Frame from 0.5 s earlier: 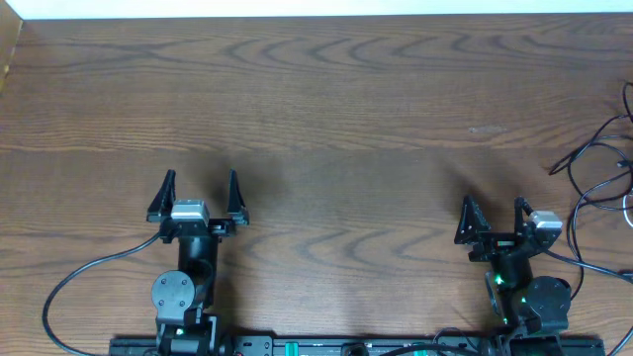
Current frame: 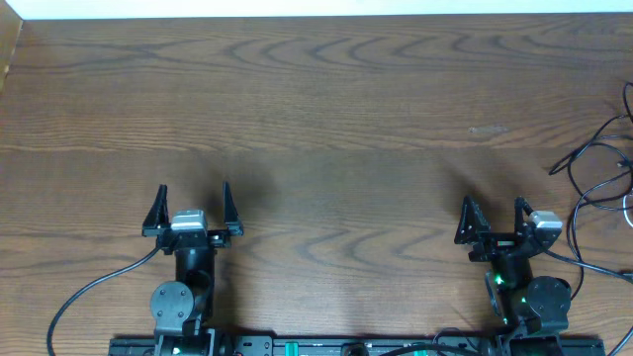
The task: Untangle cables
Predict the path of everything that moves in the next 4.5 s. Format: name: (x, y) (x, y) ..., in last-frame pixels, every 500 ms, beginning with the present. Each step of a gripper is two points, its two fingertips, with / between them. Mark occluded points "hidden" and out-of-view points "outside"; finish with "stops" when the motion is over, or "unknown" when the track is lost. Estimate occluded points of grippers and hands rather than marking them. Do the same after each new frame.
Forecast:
robot's left gripper: (166, 185)/(225, 183) (171, 196)/(228, 195) (174, 199)/(229, 200) stops

